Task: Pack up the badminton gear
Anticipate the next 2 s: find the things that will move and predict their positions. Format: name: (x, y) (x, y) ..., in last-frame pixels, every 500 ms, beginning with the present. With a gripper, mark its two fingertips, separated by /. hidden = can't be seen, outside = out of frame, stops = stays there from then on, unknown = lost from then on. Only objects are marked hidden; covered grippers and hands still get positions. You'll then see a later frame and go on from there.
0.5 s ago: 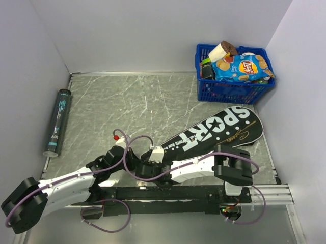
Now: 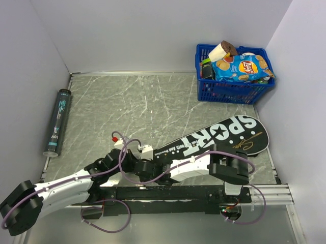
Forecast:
robot's left gripper: (143, 164)/(143, 164) (145, 165)/(145, 165) (138, 154)/(148, 154) (132, 132)/(149, 132) unknown
robot's right gripper: (139, 173)/(139, 173) (138, 174)/(150, 170) (156, 145)/(173, 142) (169, 131)/(187, 128) unknown

